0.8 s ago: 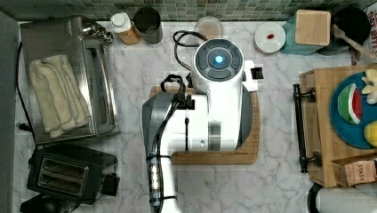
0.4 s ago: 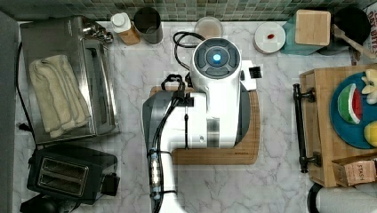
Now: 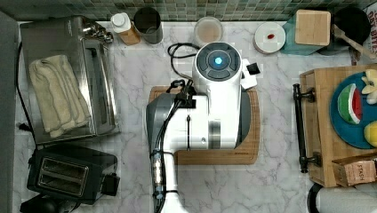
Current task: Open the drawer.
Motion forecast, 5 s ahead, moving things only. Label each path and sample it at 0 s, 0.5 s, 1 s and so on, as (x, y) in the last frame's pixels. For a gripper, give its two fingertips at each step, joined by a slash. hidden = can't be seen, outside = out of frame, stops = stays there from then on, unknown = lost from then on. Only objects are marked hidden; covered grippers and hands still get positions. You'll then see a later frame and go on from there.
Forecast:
gripper: (227, 106)/(199, 95) (245, 101)/(215, 105) (284, 108)/(254, 112) (305, 113)/(276, 116) (308, 112)/(280, 114) (306, 108)/(279, 111) (309, 115)/(283, 118) (311, 119)/(285, 120) (306, 119)/(281, 119) (302, 120)/(278, 120) (297, 119)/(273, 119)

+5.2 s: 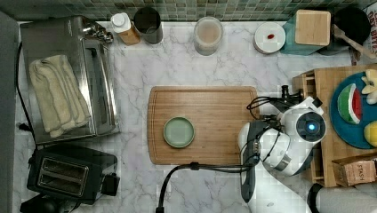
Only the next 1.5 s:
wooden drawer with black handle: (333, 127) (316, 128) (298, 130) (285, 131)
gripper: (292, 120)/(268, 118) (260, 120)/(236, 116) (241, 124)/(218, 125) (241, 124)/(217, 125)

